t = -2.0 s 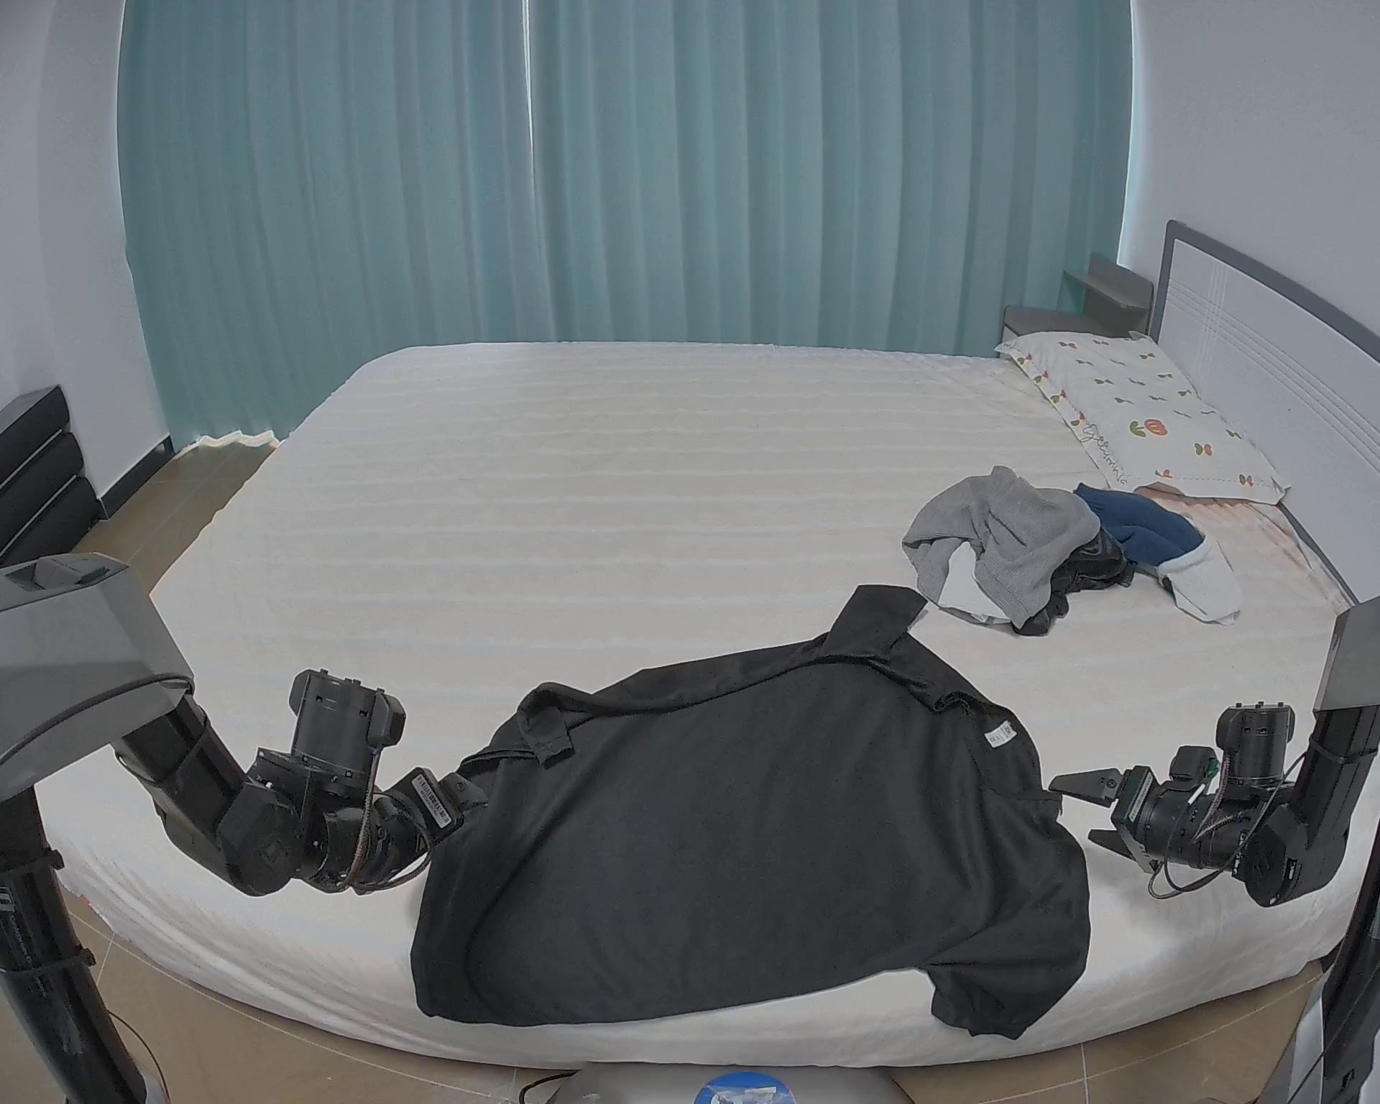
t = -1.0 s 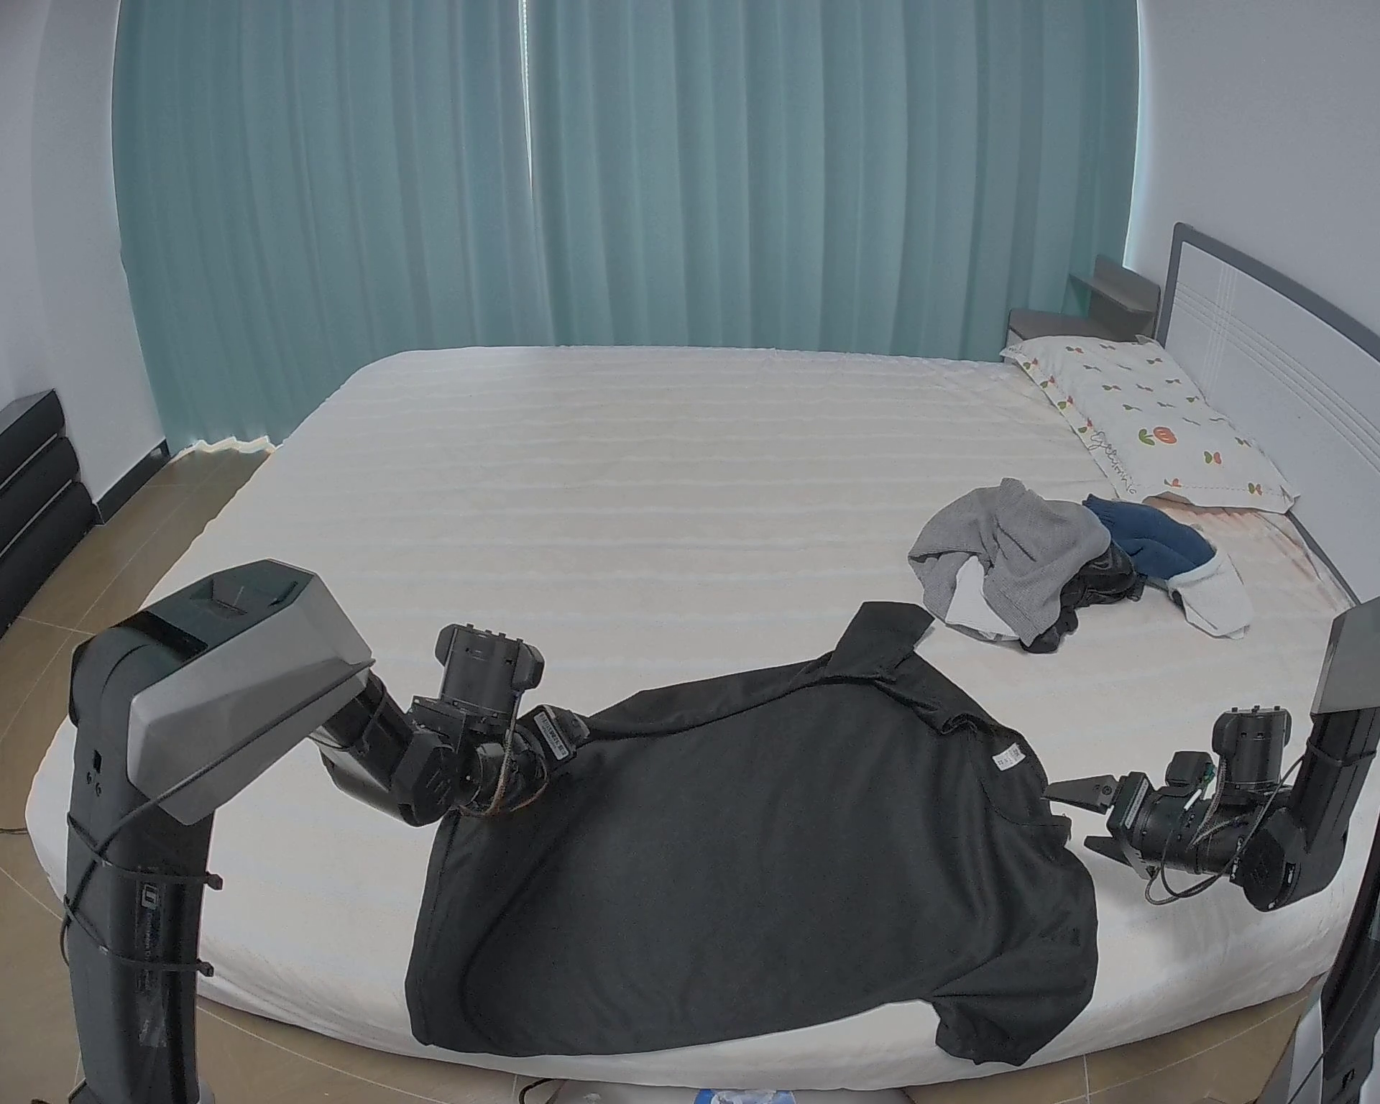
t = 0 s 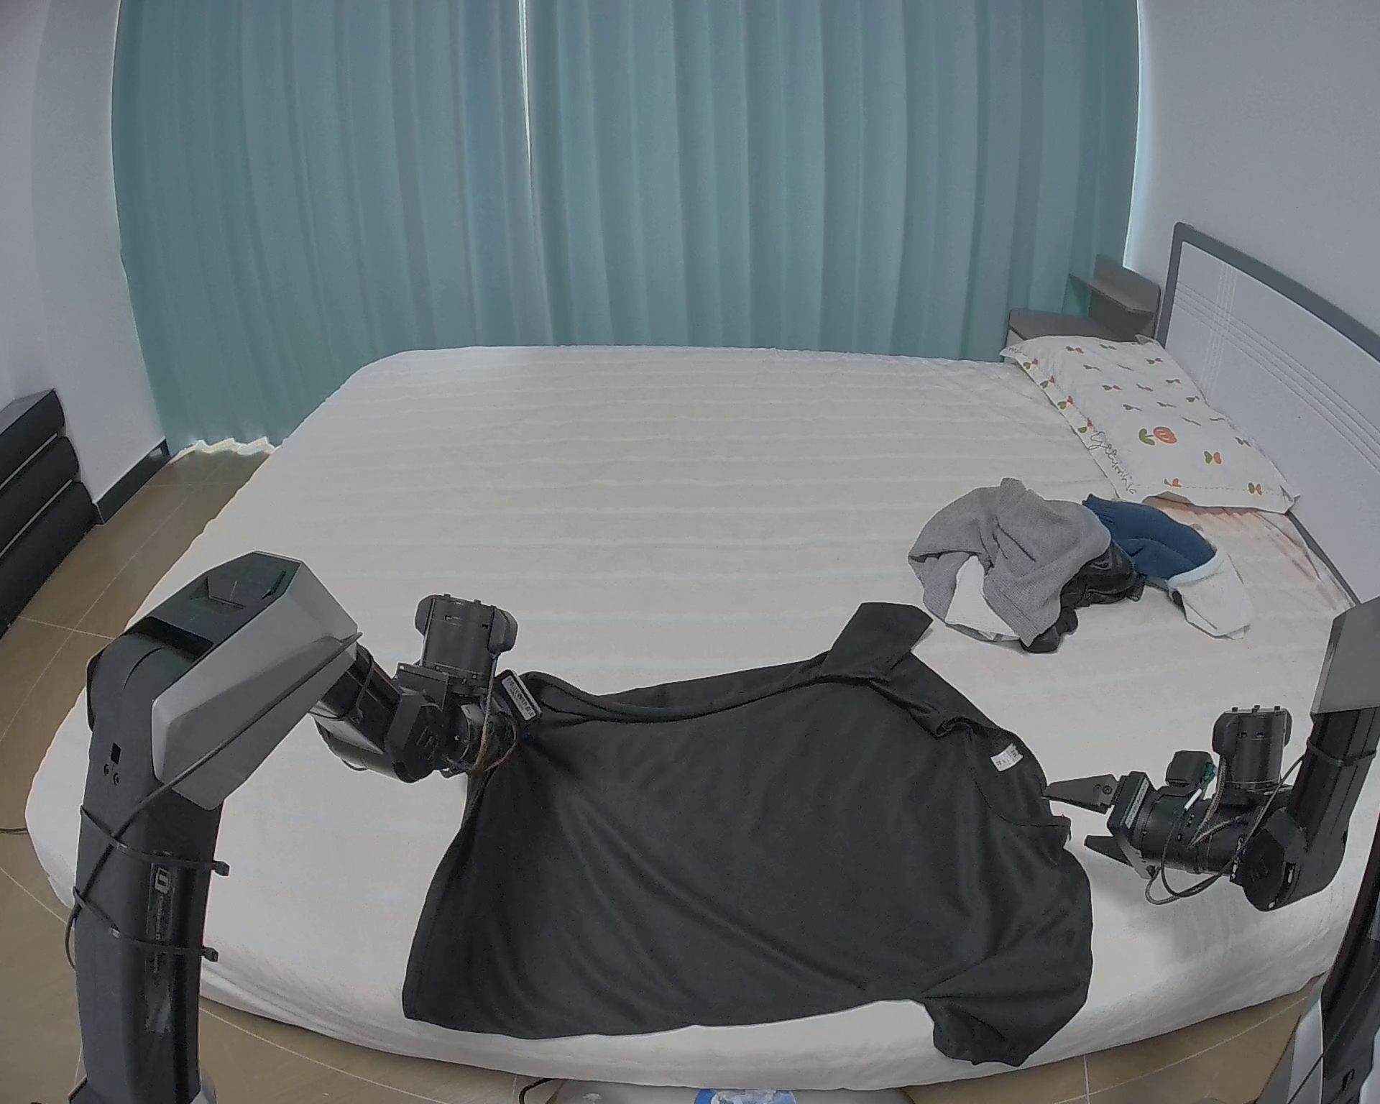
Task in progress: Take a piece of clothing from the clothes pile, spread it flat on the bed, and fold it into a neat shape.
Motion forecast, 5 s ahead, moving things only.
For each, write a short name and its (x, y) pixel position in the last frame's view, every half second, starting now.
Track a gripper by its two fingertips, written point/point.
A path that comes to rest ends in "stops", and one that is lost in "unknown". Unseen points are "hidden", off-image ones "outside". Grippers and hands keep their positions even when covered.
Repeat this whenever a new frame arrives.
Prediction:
robot's left gripper: (491, 728)/(511, 715) (466, 743)/(537, 694) (476, 701)/(480, 697) (454, 689)/(469, 676) (413, 703)/(469, 641) (441, 712)/(501, 647) (450, 696)/(522, 647) (463, 700)/(525, 668) (475, 678)/(479, 676) (437, 594)/(441, 592) (430, 646)/(468, 622)

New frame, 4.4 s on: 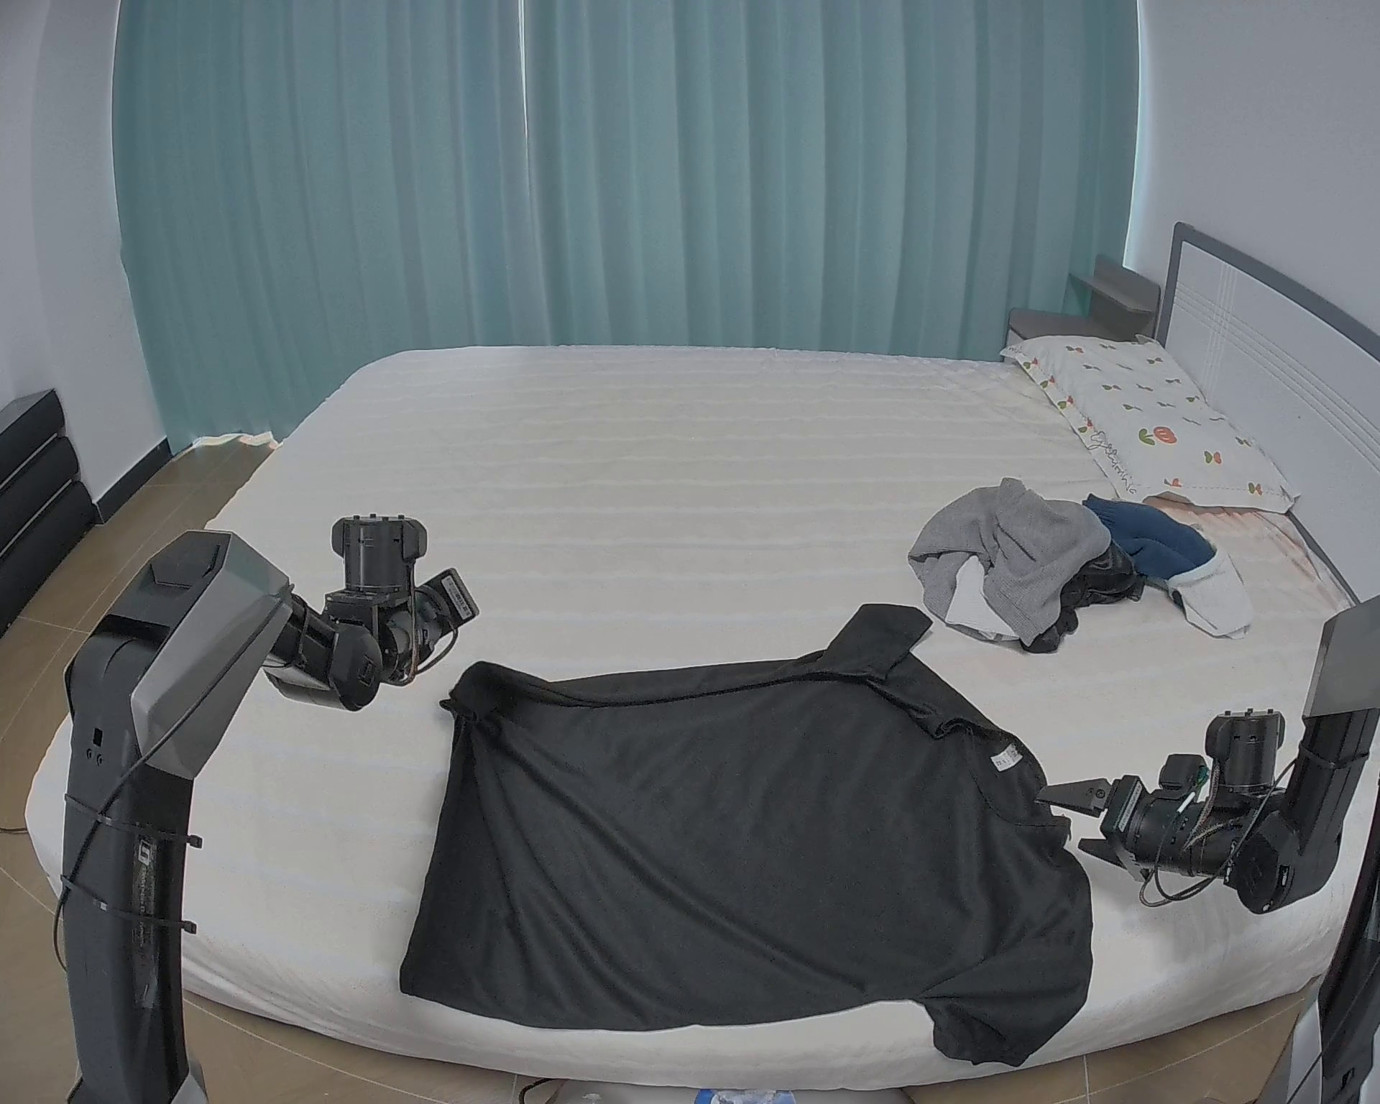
black T-shirt: (755, 841) (755, 841) (755, 841) (755, 841) (755, 841) (750, 837) (738, 826) stops
robot's left gripper: (443, 601)/(446, 599) (435, 637)/(449, 628) (435, 673)/(505, 636) (449, 690)/(523, 660) (451, 690)/(527, 664) (473, 666)/(477, 665) (448, 582)/(452, 580) (439, 619)/(469, 605) (415, 666)/(484, 627) (398, 726)/(462, 672) (405, 779)/(456, 709)
robot's right gripper: (1046, 786)/(1085, 834) (1045, 788)/(1084, 836) (1045, 790)/(1084, 838) (1045, 790)/(1084, 838) (1046, 788)/(1085, 836) (1047, 784)/(1085, 832) (1046, 784)/(1085, 832) (1046, 784)/(1085, 832) (1035, 743)/(1078, 790) (925, 696)/(979, 746) (868, 691)/(927, 743)

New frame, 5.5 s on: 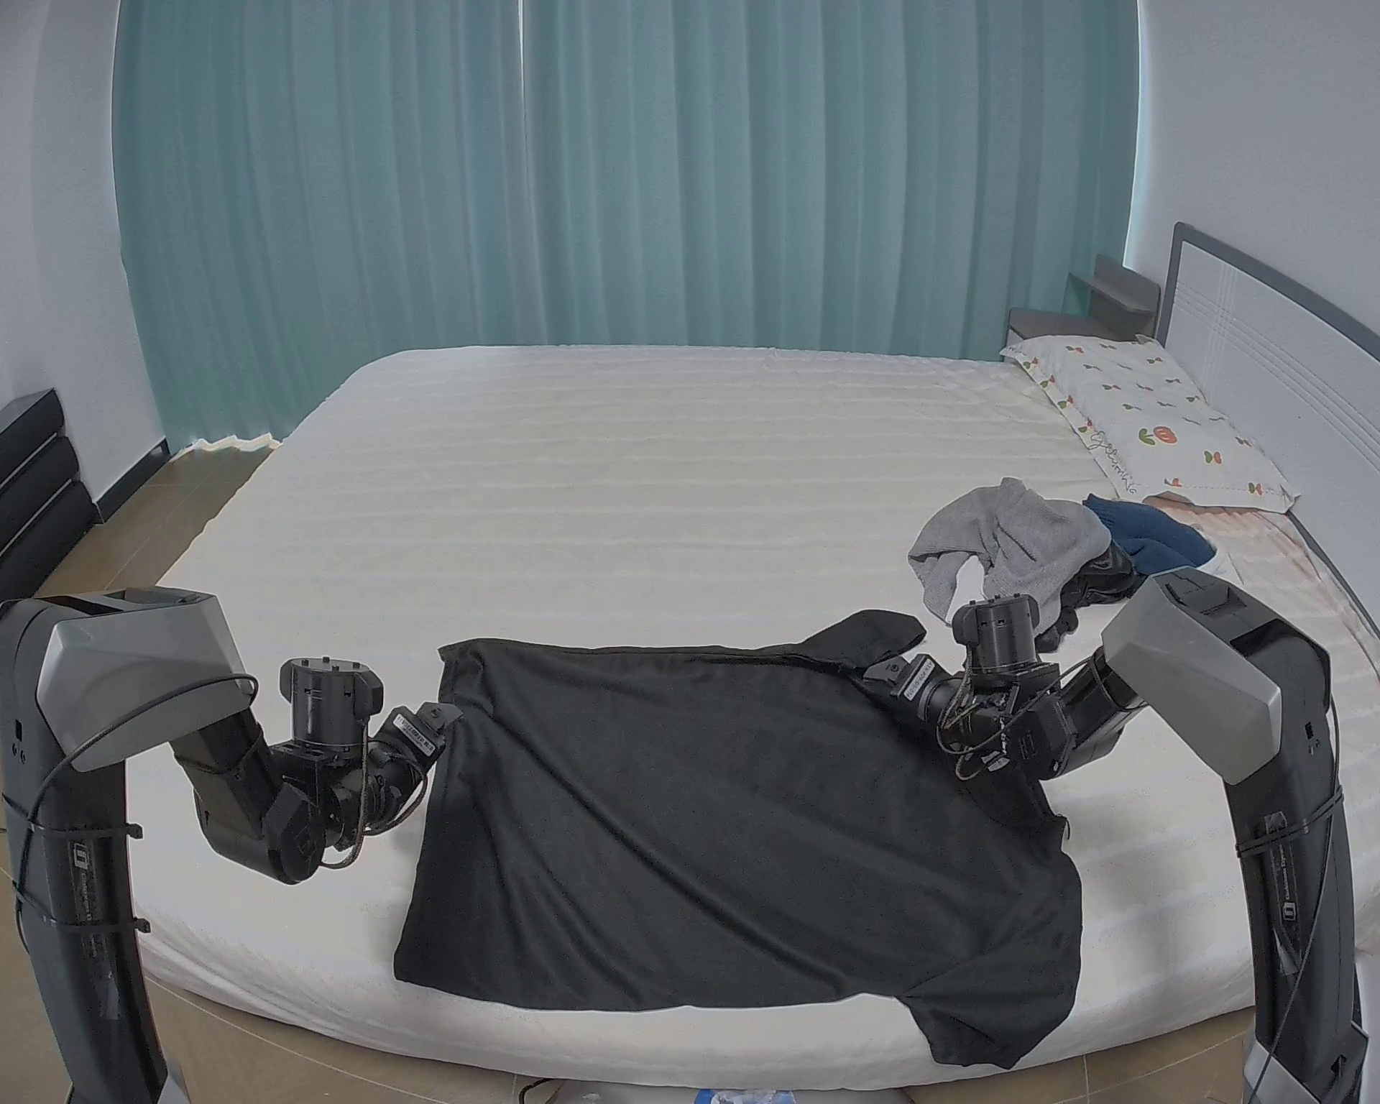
black T-shirt: (735, 824) (737, 821) (739, 821) (740, 821) (740, 821) (740, 821) (740, 821) (742, 819) (742, 819) (741, 805) (740, 779)
robot's left gripper: (405, 786)/(456, 716) (405, 786)/(456, 716) (406, 790)/(458, 722) (408, 794)/(460, 725) (408, 797)/(461, 729) (408, 801)/(461, 733) (407, 804)/(461, 737) (404, 813)/(462, 750) (404, 818)/(462, 755) (399, 836)/(462, 775) (409, 912)/(481, 861)
robot's right gripper: (878, 667)/(926, 712) (933, 667)/(937, 671) (920, 643)/(965, 693) (939, 618)/(987, 677) (953, 612)/(999, 671) (959, 636)/(1010, 686) (955, 673)/(990, 688) (990, 649)/(994, 651) (977, 631)/(1030, 670) (1038, 707)/(1085, 753) (1063, 773)/(1104, 820)

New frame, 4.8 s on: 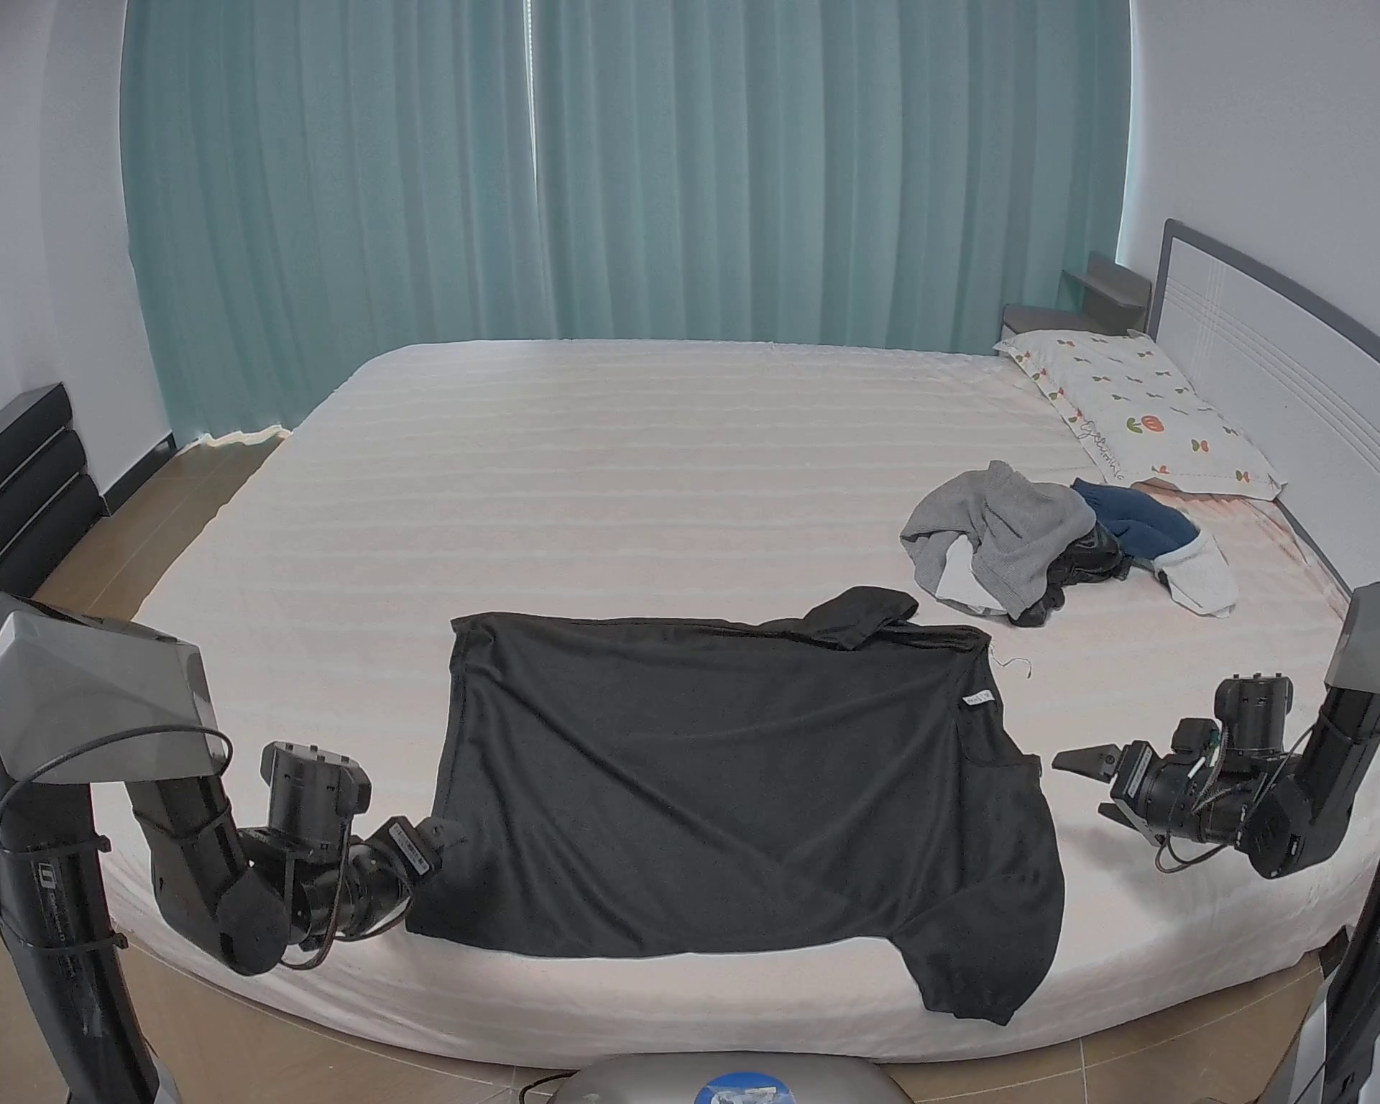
robot's left gripper: (395, 901)/(464, 846) (408, 918)/(486, 875) (419, 903)/(477, 870) (394, 907)/(398, 905) (368, 925)/(373, 923) (367, 924)/(371, 923) (349, 922)/(353, 920) (345, 938)/(350, 937) (343, 950)/(382, 942) (331, 923)/(414, 894) (335, 900)/(408, 857)
robot's right gripper: (1062, 758)/(1105, 804) (1059, 791)/(1101, 836) (1051, 806)/(1094, 850) (1031, 830)/(1079, 866) (1004, 858)/(1061, 884) (998, 863)/(1032, 874) (1045, 905)/(1048, 905) (1057, 932)/(1061, 932) (1036, 916)/(1066, 917) (1043, 825)/(1098, 851) (1019, 769)/(1074, 801)

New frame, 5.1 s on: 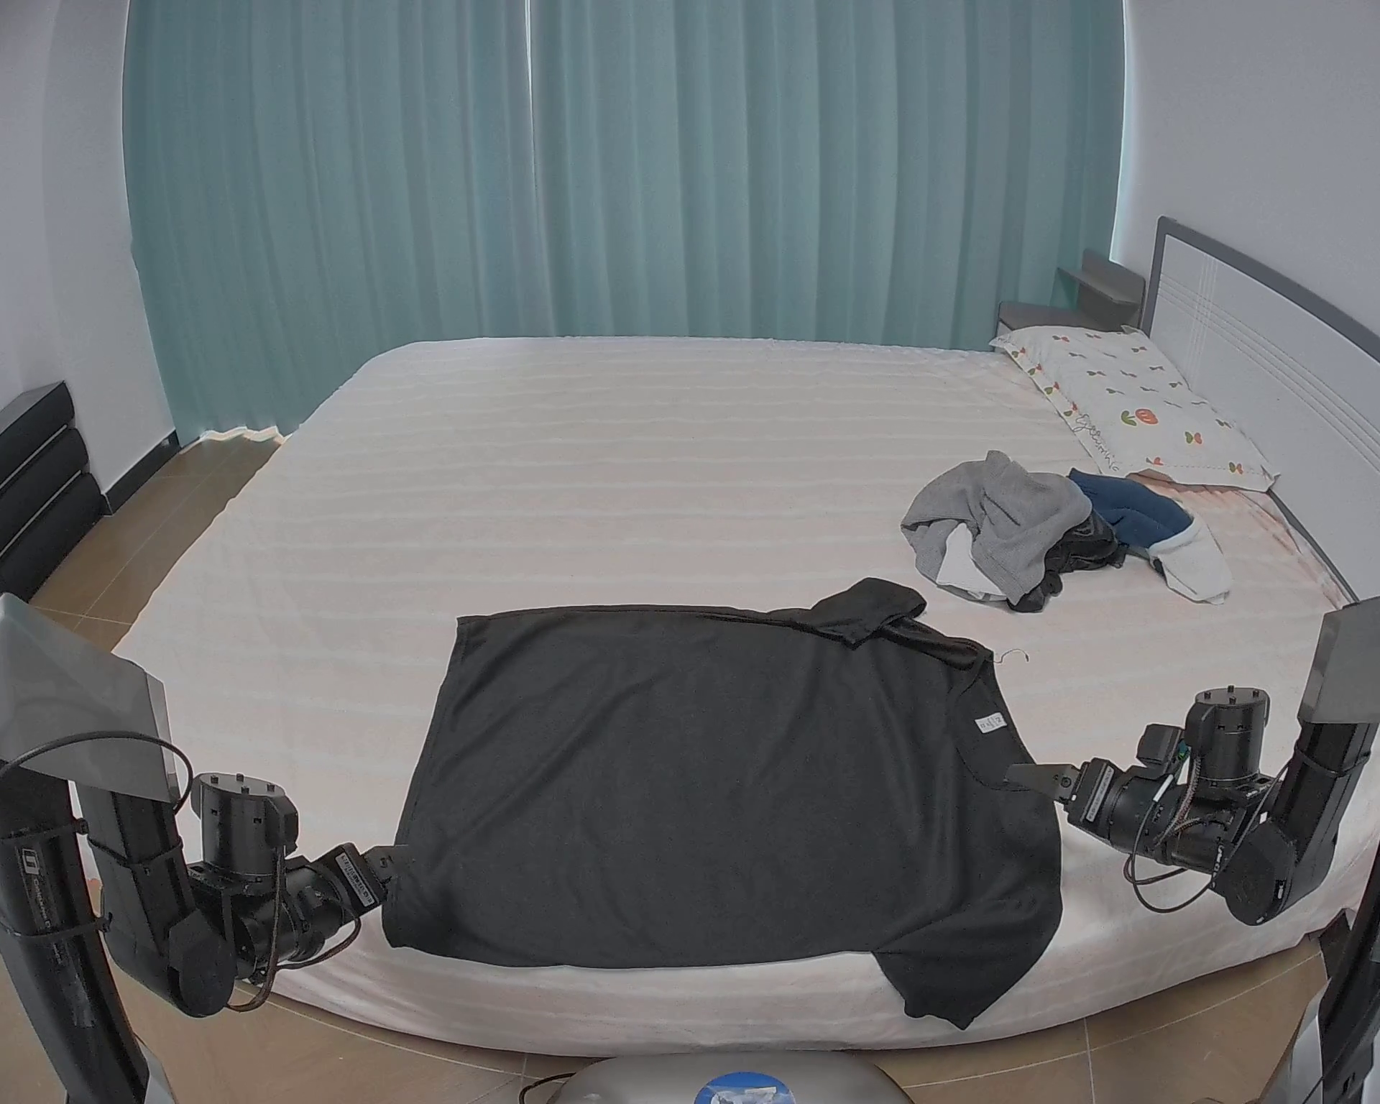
black T-shirt: (737, 787) (755, 800) (757, 862) stops
robot's right gripper: (1009, 760)/(1064, 794) (978, 709)/(1028, 760) (908, 650)/(964, 703) (865, 647)/(924, 697) (835, 592)/(889, 643) (851, 522)/(903, 559) (875, 558)/(932, 590) (884, 596)/(946, 619) (912, 618)/(927, 623) (933, 600)/(936, 602) (955, 596)/(958, 598)

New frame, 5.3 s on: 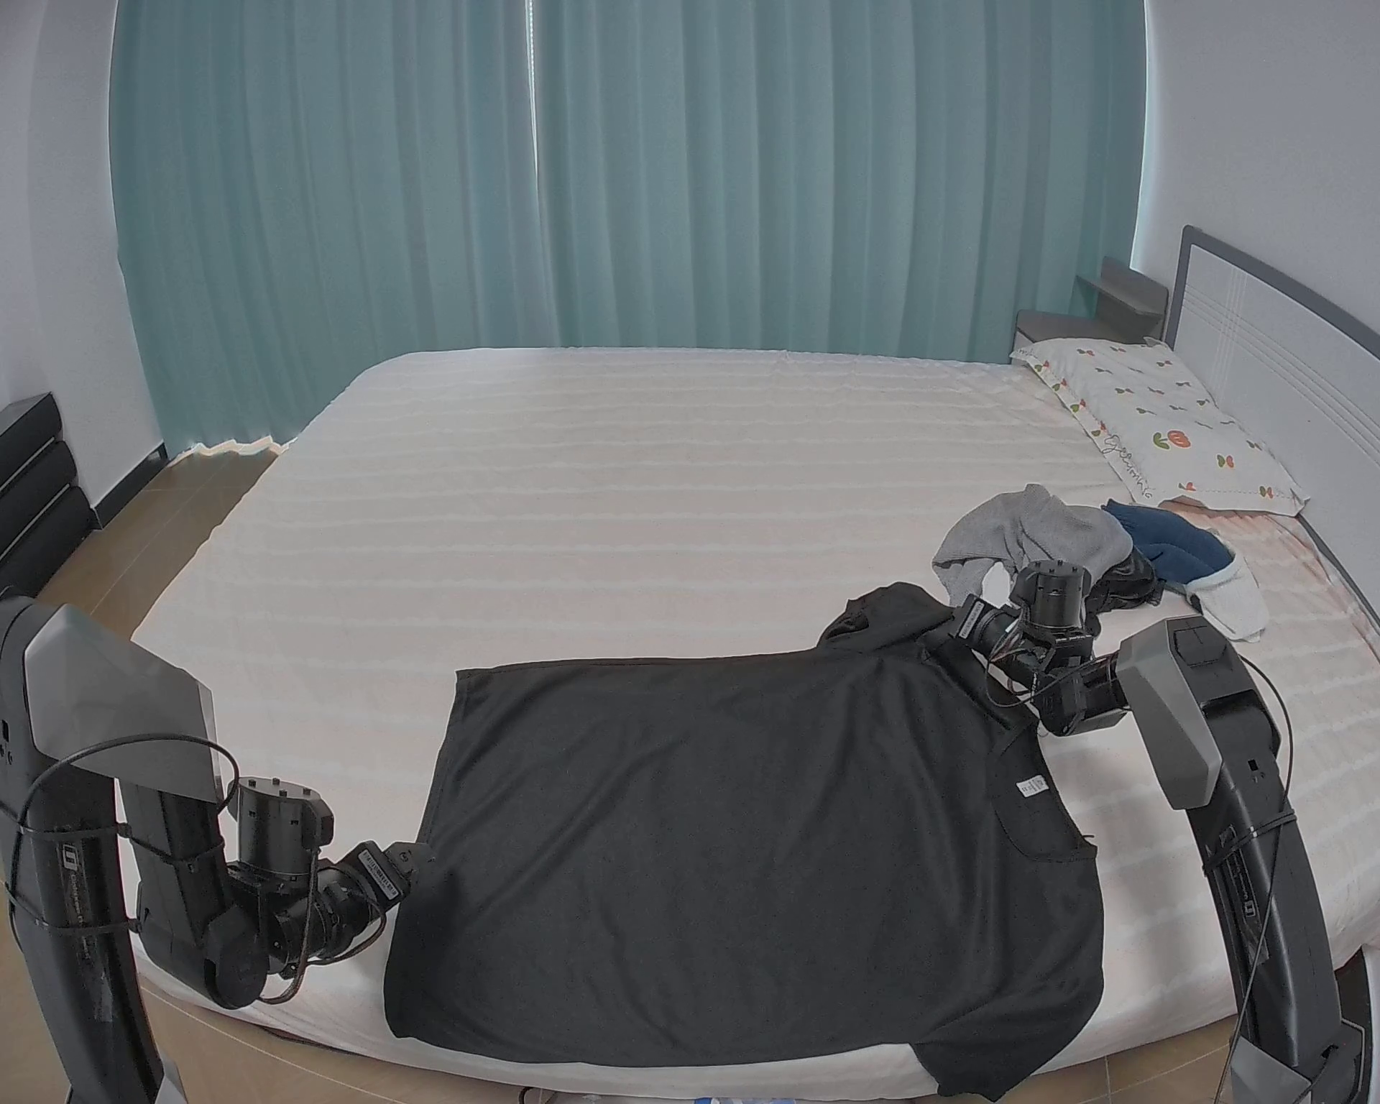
black T-shirt: (759, 858) (759, 858) (759, 858) (760, 857) (761, 856) (761, 856) (761, 845) (760, 804) (757, 778) stops
robot's left gripper: (361, 906)/(427, 854) (362, 906)/(428, 854) (361, 906)/(427, 854) (361, 906)/(427, 854) (361, 906)/(427, 855) (363, 906)/(429, 855) (375, 910)/(443, 861) (389, 936)/(462, 892) (389, 951)/(474, 933) (412, 939)/(494, 933) (402, 910)/(474, 910)
robot's right gripper: (965, 602)/(968, 604) (937, 574)/(992, 606) (941, 608)/(989, 631) (982, 611)/(985, 612) (986, 629)/(999, 635) (976, 610)/(1031, 647) (1009, 662)/(1061, 703) (1034, 756)/(1080, 798) (1037, 769)/(1081, 809) (1035, 780)/(1079, 819) (1034, 780)/(1077, 819)

